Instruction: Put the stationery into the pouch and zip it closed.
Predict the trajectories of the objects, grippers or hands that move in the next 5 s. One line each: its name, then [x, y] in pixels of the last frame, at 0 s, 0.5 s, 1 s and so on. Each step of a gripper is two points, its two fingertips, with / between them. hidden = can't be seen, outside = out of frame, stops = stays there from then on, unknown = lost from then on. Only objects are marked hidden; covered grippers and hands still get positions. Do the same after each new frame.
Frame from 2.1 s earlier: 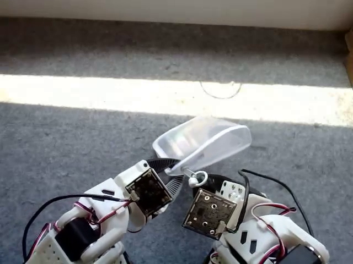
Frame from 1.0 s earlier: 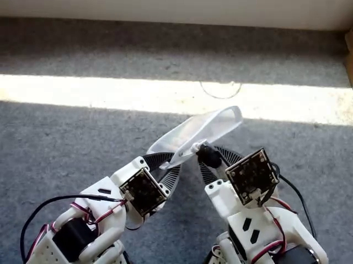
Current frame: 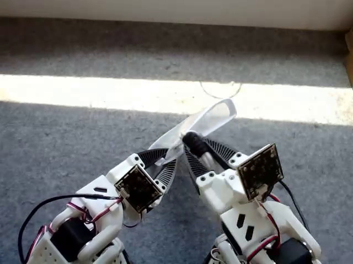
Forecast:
right gripper: [184, 144]/[196, 137] [198, 135]/[213, 129] [213, 126]/[231, 120] [227, 118]/[249, 111] [190, 137]/[209, 125] [185, 142]/[202, 132] [190, 139]/[198, 135] [195, 134]/[204, 129] [215, 114]/[222, 112] [224, 116]/[238, 114] [228, 126]/[251, 121]

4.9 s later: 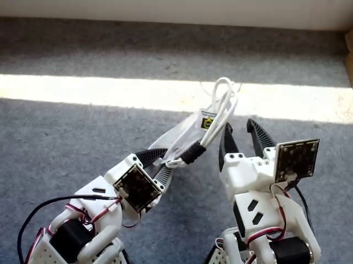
right gripper: [228, 123]/[250, 119] [231, 139]/[255, 130] [201, 160]/[233, 127] [195, 166]/[214, 130] [185, 166]/[195, 139] [180, 164]/[185, 147] [180, 167]/[187, 151] [181, 172]/[195, 153] [183, 177]/[202, 155] [178, 180]/[196, 161] [169, 182]/[181, 169]

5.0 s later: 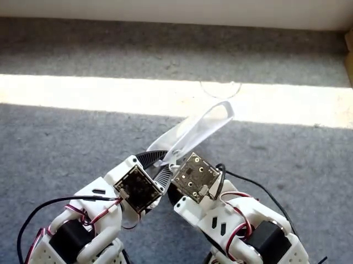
translucent zipper pouch: [191, 133] [190, 131] [193, 137] [195, 141] [195, 142] [192, 131] stops
left gripper: [169, 151]/[172, 155] [167, 150]/[170, 153] [167, 151]/[178, 167] [165, 150]/[181, 171] [169, 151]/[181, 170] [171, 149]/[176, 155] [173, 149]/[178, 153] stops
right gripper: [169, 182]/[181, 169] [168, 179]/[175, 172] [179, 172]/[185, 166] [180, 174]/[187, 168] [180, 174]/[187, 168] [183, 172]/[192, 164] [190, 147]/[202, 141] [207, 128]/[220, 123] [224, 116]/[237, 112] [228, 114]/[241, 110] [224, 123]/[237, 119]

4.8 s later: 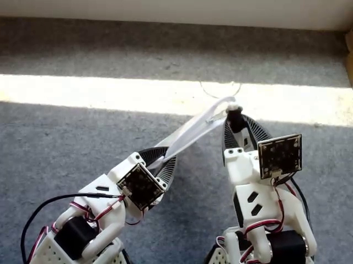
translucent zipper pouch: [194, 131] [192, 132] [191, 133] [195, 139] [195, 138] [194, 137] [192, 137] [190, 138] [188, 138] [185, 138] [168, 125]
left gripper: [172, 147]/[176, 151] [163, 143]/[182, 153] [158, 139]/[185, 154] [183, 149]/[194, 162] [185, 150]/[191, 157] [185, 149]/[188, 153] [182, 150]/[185, 154] [177, 150]/[180, 154] [172, 149]/[175, 153] [167, 148]/[171, 151] [148, 135]/[154, 138]
right gripper: [226, 118]/[239, 114] [221, 130]/[234, 126] [211, 140]/[224, 135] [212, 141]/[226, 136] [215, 139]/[229, 134] [220, 132]/[234, 128] [227, 123]/[240, 120] [229, 120]/[243, 118] [233, 119]/[246, 117] [236, 119]/[249, 116] [241, 119]/[264, 118]

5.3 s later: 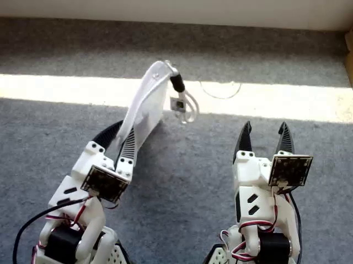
translucent zipper pouch: [145, 106] [122, 98] [132, 105] [143, 113] [154, 128] [166, 157] [168, 163] stops
left gripper: [126, 119]/[132, 122] [110, 114]/[116, 117] [115, 115]/[132, 120] [117, 119]/[152, 128] [120, 126]/[156, 136] [119, 126]/[154, 135] [115, 122]/[120, 124] [116, 118]/[119, 119] [116, 118]/[119, 119] [117, 117]/[119, 118] [116, 115]/[119, 116]
right gripper: [249, 121]/[284, 122] [248, 120]/[283, 121] [248, 120]/[283, 121] [248, 120]/[283, 121] [248, 120]/[282, 120] [248, 119]/[281, 120] [248, 119]/[261, 119] [236, 123]/[245, 123] [224, 130]/[229, 129] [224, 134]/[227, 134] [225, 138]/[229, 138]

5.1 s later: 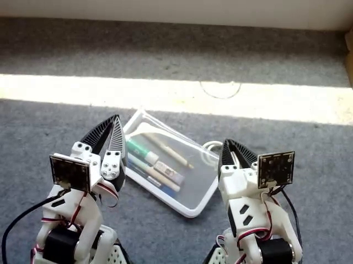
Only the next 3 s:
left gripper: [116, 114]/[119, 116] [119, 126]/[122, 127] [121, 138]/[125, 139] [118, 162]/[122, 163] [116, 178]/[119, 179] stops
right gripper: [226, 139]/[229, 139] [226, 154]/[230, 154] [227, 169]/[231, 169] [231, 177]/[235, 177] [240, 184]/[244, 184] [244, 185]/[248, 185] [244, 185]/[248, 185]

